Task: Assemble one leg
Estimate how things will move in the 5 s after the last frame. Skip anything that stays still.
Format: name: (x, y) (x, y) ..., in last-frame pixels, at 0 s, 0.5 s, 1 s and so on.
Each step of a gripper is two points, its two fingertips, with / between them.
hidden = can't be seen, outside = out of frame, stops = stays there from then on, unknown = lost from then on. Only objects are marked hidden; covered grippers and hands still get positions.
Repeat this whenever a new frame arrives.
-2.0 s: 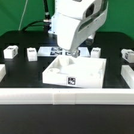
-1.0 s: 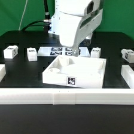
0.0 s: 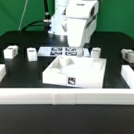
white square tabletop: (76, 72) (76, 72) (75, 72) (73, 72) (73, 72) (85, 75) (87, 75) (96, 76) (101, 77) stops
gripper: (81, 56)/(85, 48) (79, 66)/(84, 59) (80, 66)/(83, 60) (82, 63)/(82, 62) (82, 63)/(82, 62) (83, 65)/(83, 65) (85, 66)/(85, 65) (91, 67)/(90, 66) (95, 69)/(94, 68) (95, 71)/(93, 66) (96, 73)/(93, 65)

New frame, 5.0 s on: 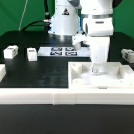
gripper: (96, 73)/(93, 65) (97, 64)/(96, 58) (103, 56)/(105, 51) (100, 56)/(110, 51) (114, 51)/(132, 49) (123, 50)/outside (119, 49)/outside (120, 50)/outside (122, 55)/outside (119, 56)/outside (121, 56)/(133, 56)

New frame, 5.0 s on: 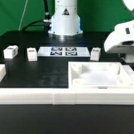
white table leg: (128, 56) (128, 56) (126, 51) (128, 48) (127, 42) (125, 38) (122, 42) (118, 48) (118, 50) (125, 53) (128, 56)
gripper: (121, 56)/(133, 56) (123, 56)/(131, 56) (122, 50)/(130, 50) (123, 48)/(131, 47) (122, 46)/(130, 45) (120, 35)/(129, 34) (119, 40)/(127, 39) (112, 49)/(120, 49) (110, 50)/(119, 49) (124, 53)/(133, 52) (124, 52)/(133, 52)

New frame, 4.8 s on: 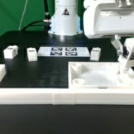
white square tabletop: (101, 77) (101, 77) (100, 77) (99, 76) (98, 76) (97, 76) stops
white table leg: (129, 55) (126, 57) (125, 61) (124, 65) (124, 67) (123, 67) stops
gripper: (124, 54)/outside (121, 56)/(131, 55) (123, 61)/(133, 60) (124, 63)/outside (119, 67)/(129, 67) (114, 68)/(124, 68) (110, 70)/(130, 68) (108, 70)/(131, 68) (112, 59)/outside (112, 63)/outside (114, 64)/(133, 59)

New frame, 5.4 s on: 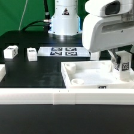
white square tabletop: (97, 76) (100, 75) stops
white table leg: (122, 67) (124, 67) (125, 67) (125, 68) (125, 68) (125, 68) (125, 68) (124, 68) (123, 68) (123, 68) (125, 68)
gripper: (118, 63)/(128, 60) (119, 62)/(131, 61) (118, 62)/(130, 63) (119, 61)/(129, 64) (116, 60)/outside (114, 62)/outside (113, 64)/outside (112, 66)/(132, 63) (117, 66)/(128, 64) (116, 65)/(128, 66) (120, 64)/(131, 67)

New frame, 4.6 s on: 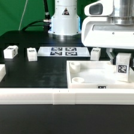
gripper: (117, 65)/(129, 66) (121, 64)/(130, 67) (121, 63)/(131, 68) (116, 62)/outside (114, 64)/outside (114, 66)/outside (120, 65)/(131, 64) (119, 65)/(131, 65) (118, 64)/(129, 67) (121, 63)/(126, 67) (121, 63)/(125, 67)

